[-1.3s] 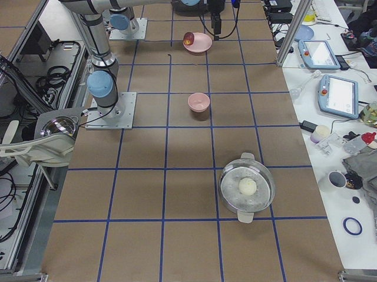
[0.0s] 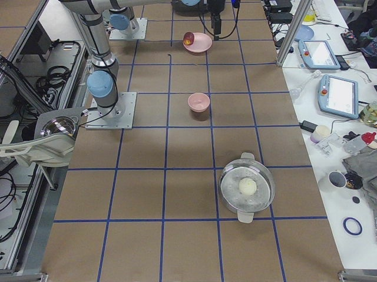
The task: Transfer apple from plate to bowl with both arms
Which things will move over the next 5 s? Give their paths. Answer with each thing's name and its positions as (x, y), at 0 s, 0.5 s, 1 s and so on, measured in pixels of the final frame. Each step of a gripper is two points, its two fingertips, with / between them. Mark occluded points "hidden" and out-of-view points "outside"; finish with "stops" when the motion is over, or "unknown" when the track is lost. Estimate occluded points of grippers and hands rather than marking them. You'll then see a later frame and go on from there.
red apple: (188, 39) (188, 39) (188, 39) (188, 39) (188, 39) (188, 39) hidden hidden (189, 38) (193, 33) (195, 31)
small pink bowl: (199, 102) (199, 102) (199, 102) (199, 102) (199, 102) (199, 102) (199, 102) (199, 102) (200, 101) (206, 95) (208, 88)
robot's left gripper: outside outside outside outside outside outside/(202, 2) (198, 17)/(197, 25) (192, 33)/(192, 40) (191, 36)/(190, 42) (194, 33)/(194, 38) (199, 23)/(199, 29)
robot's right gripper: (214, 29)/(216, 40) (214, 30)/(216, 41) (213, 32)/(214, 44) (213, 32)/(214, 44) (213, 32)/(215, 43) (213, 35)/(214, 46) (213, 65)/(215, 78) (208, 97)/(209, 109) (202, 108)/(203, 114) (205, 110)/(205, 111) (209, 88)/(209, 89)

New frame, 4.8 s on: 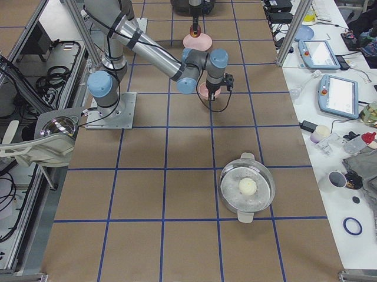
red apple: (195, 31) hidden hidden hidden (203, 39) (208, 52) (209, 61) (206, 66) (204, 69) (203, 71) (202, 72)
small pink bowl: (209, 91) (207, 84) (205, 77) (204, 72) stops
robot's left gripper: (197, 29)/(197, 34) (202, 16)/(202, 22) (202, 18)/(202, 23) (201, 23)/(203, 27) (204, 37)/(208, 40) (207, 52)/(211, 55) (211, 61)/(215, 64) (208, 64)/(210, 68) (206, 65)/(208, 69) (208, 58)/(211, 63) (213, 42)/(214, 47)
robot's right gripper: (210, 100)/(210, 101) (204, 79)/(204, 80) (205, 73)/(203, 79) (209, 55)/(207, 65) (209, 35)/(206, 46) (211, 35)/(210, 46) (212, 34)/(212, 45) stops

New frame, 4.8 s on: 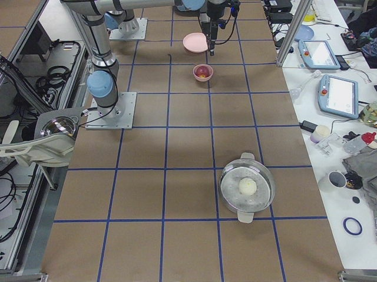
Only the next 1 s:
robot's left gripper: (211, 51)/(213, 56) (213, 27)/(214, 31) (210, 0)/(210, 6)

